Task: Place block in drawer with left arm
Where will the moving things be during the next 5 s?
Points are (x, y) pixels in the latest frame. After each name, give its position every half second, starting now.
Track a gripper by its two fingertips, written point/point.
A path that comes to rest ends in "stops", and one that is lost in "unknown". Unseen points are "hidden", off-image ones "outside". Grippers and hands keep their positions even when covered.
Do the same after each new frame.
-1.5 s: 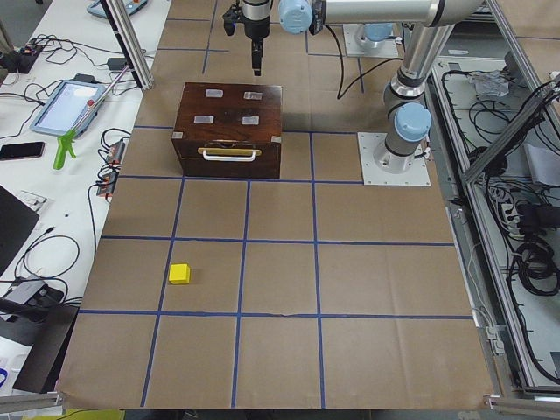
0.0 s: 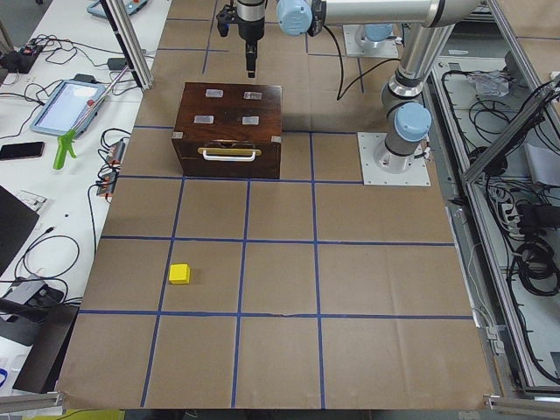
robot's left gripper: (252, 78)/(253, 60) (243, 106)/(241, 86) (226, 140)/(226, 117) (216, 163)/(216, 137) (217, 166)/(217, 139) (220, 169)/(221, 143) (225, 173)/(226, 147) (227, 176)/(228, 150) (228, 178)/(228, 153) (228, 181)/(229, 156) (228, 183)/(229, 158)

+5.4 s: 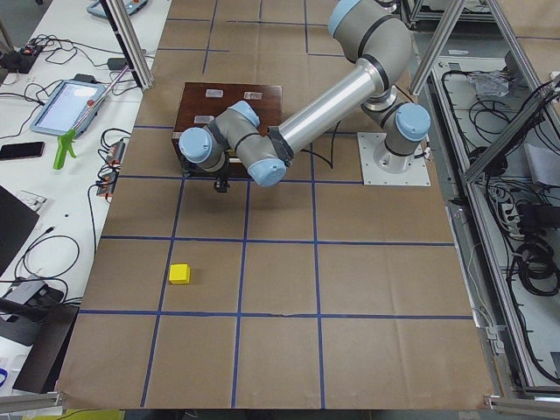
wooden drawer with white handle: (227, 151) (227, 156) (226, 161) (226, 166) (225, 170) stops
robot's left gripper: (227, 185)/(228, 160) (229, 199)/(229, 174) (229, 209)/(230, 183) (230, 219)/(232, 193) (230, 224)/(231, 197) (224, 222)/(226, 195) (215, 222)/(218, 195) (190, 245)/(195, 216) (168, 269)/(175, 240) (167, 283)/(174, 256) (174, 285)/(180, 261)

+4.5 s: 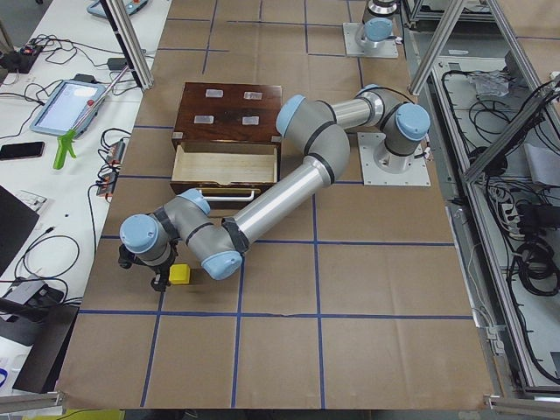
yellow block: (179, 274) (181, 272) (182, 270) (192, 254) (207, 228) (224, 198) (232, 180) (234, 171) (236, 162) (234, 167) (233, 171)
robot's left gripper: (167, 283)/(174, 256) (174, 285)/(180, 261) (177, 281)/(181, 266) (188, 268)/(191, 251) (204, 240)/(205, 223) (223, 213)/(223, 197) (232, 175)/(232, 160) (238, 161)/(237, 148) (234, 171)/(233, 158) (233, 173)/(232, 159) (233, 170)/(231, 148)

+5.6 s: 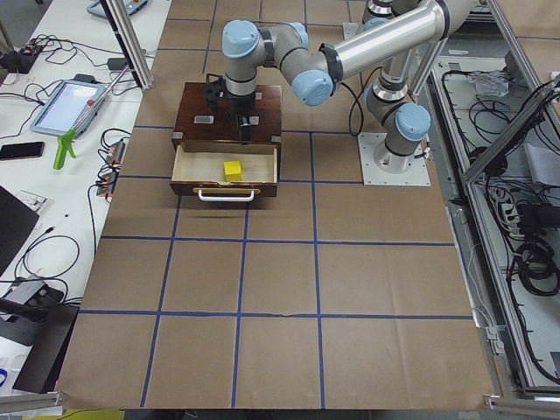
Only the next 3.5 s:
robot's left gripper: (244, 144)/(240, 123) (252, 108)/(246, 89) (262, 86)/(257, 68) (265, 78)/(264, 60) (265, 77)/(265, 60) stops

